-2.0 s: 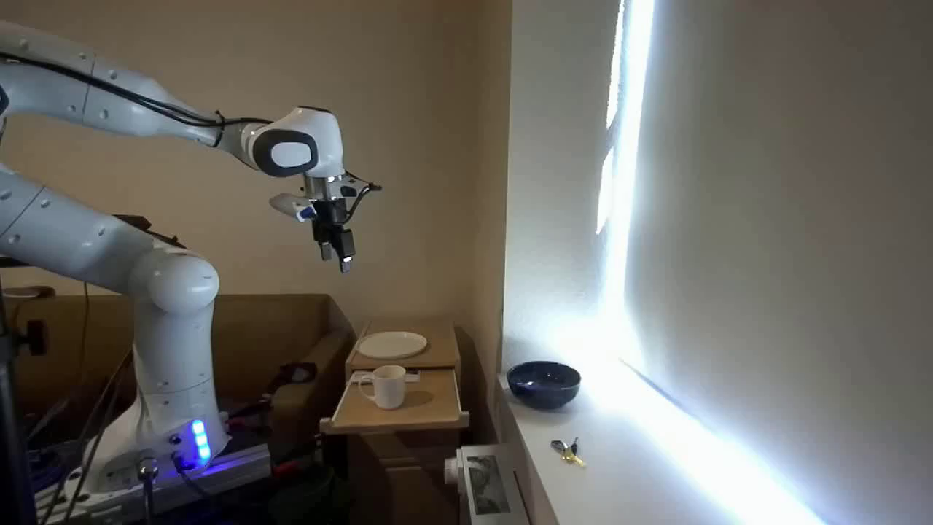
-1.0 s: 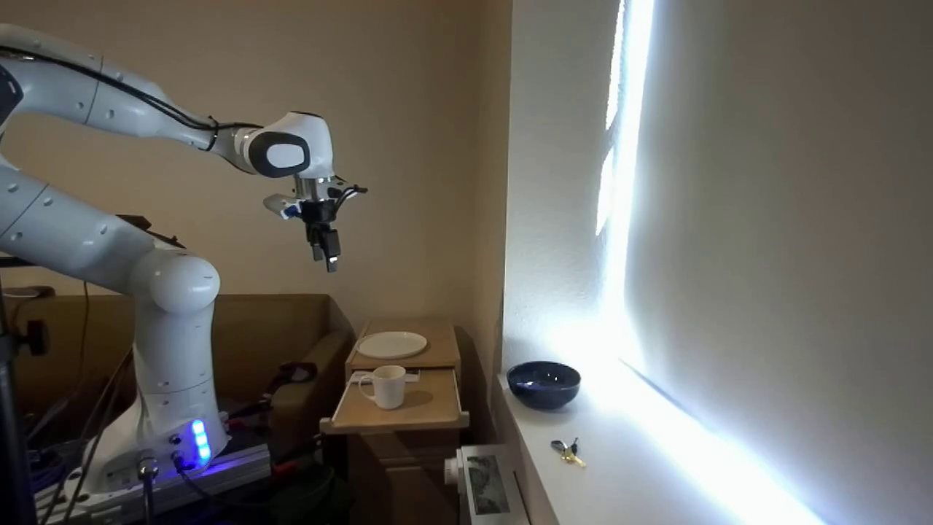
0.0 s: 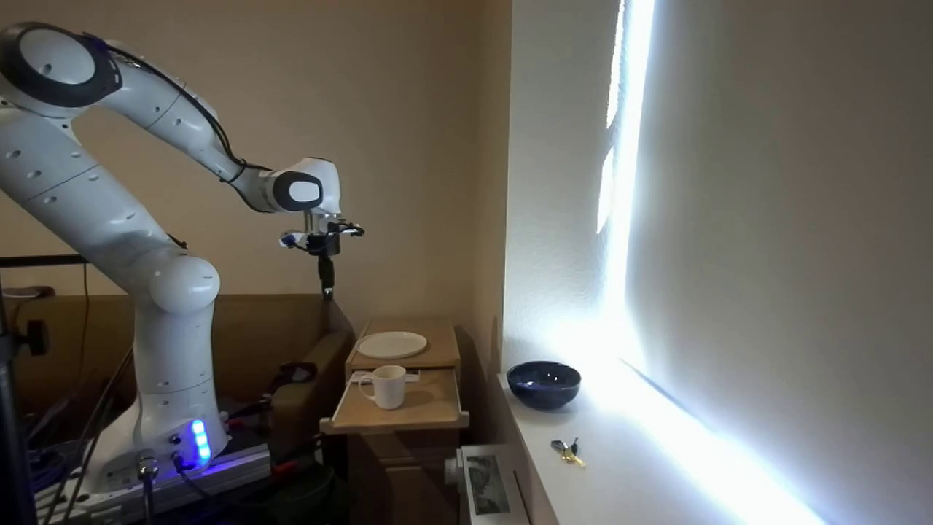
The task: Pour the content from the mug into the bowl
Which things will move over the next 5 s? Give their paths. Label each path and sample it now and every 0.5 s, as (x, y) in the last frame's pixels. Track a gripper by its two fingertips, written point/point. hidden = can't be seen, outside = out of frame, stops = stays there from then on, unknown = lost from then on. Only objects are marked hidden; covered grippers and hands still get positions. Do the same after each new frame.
gripper: (330, 300)/(327, 293) (337, 312)/(336, 303) (347, 350)/(346, 342) (344, 366)/(345, 359) (349, 364)/(352, 357) (349, 376)/(354, 367) (350, 378)/(354, 368) (361, 380)/(365, 371) (362, 392)/(367, 382) stops

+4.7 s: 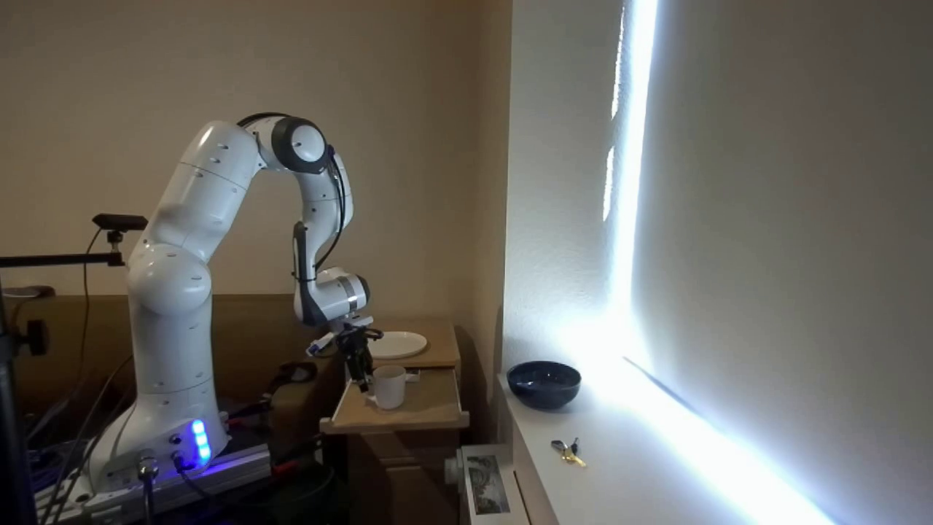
white mug: (386, 386) (386, 386) (387, 387) (389, 387) (392, 383) (404, 371) (432, 337) (460, 291) (466, 284) (482, 319) (501, 330)
yellow lemon: hidden hidden hidden hidden hidden hidden (448, 322) hidden hidden (487, 327) (502, 329)
gripper: (365, 390)/(370, 379) (368, 391)/(371, 385) (369, 390)/(370, 388) (368, 390)/(370, 389) (371, 384)/(372, 382) (385, 365)/(386, 363) (411, 340)/(413, 337) (446, 284)/(447, 282) (447, 279)/(448, 277) (461, 315)/(463, 312) (490, 319)/(493, 316)

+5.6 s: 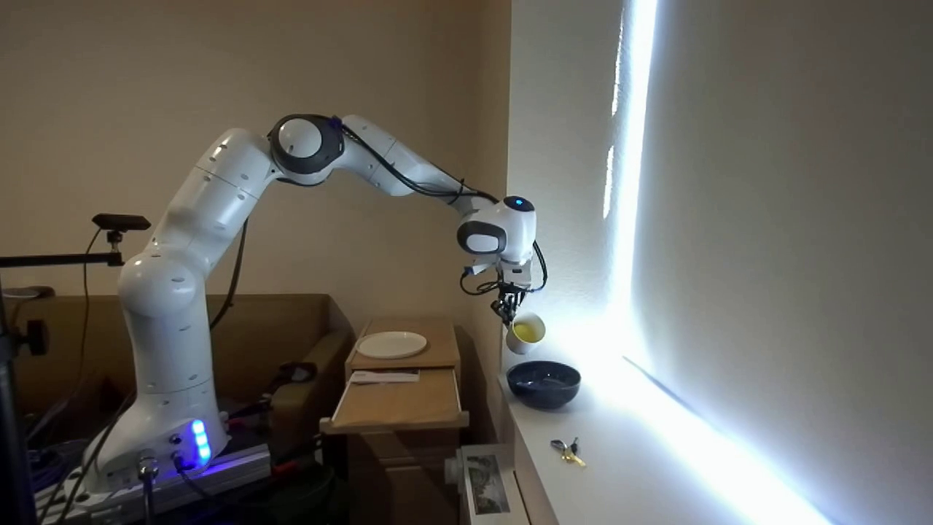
white mug: (525, 334) (524, 347) (536, 347) (532, 342) (535, 344) (539, 347) (542, 346) (542, 323) (527, 308) (499, 314) (469, 323)
yellow lemon: (525, 332) (524, 349) (536, 350) (533, 347) hidden (534, 378) (546, 377) (543, 379) (531, 380) stops
gripper: (507, 325)/(511, 322) (508, 338)/(512, 336) (519, 335)/(523, 333) (518, 326)/(522, 324) (523, 329)/(528, 327) (529, 314)/(534, 312) (511, 311)/(516, 310) (520, 306)/(525, 303) (511, 288)/(515, 285) (473, 308)/(476, 307) (460, 311)/(462, 309)

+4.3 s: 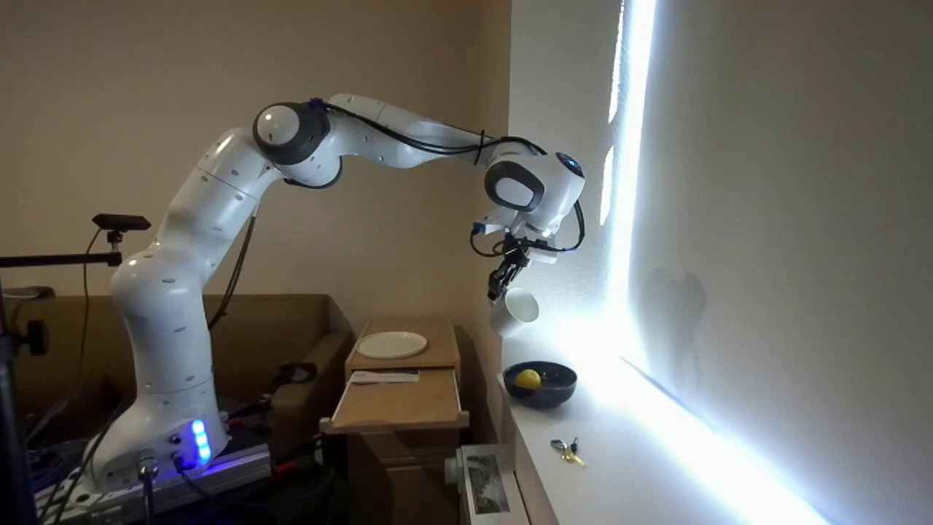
white mug: (513, 311) (483, 319) (453, 327) (423, 332) (392, 336) (376, 342) (375, 355) (377, 366) (378, 374) (382, 381) (382, 382)
gripper: (493, 299)/(496, 296) (462, 311)/(464, 309) (440, 316)/(442, 315) (400, 325)/(401, 324) (357, 336)/(358, 334) (361, 341)/(361, 340) (360, 351)/(360, 350) (357, 369)/(358, 367) (360, 374)/(360, 372) (365, 382)/(365, 381) (363, 387)/(364, 384)

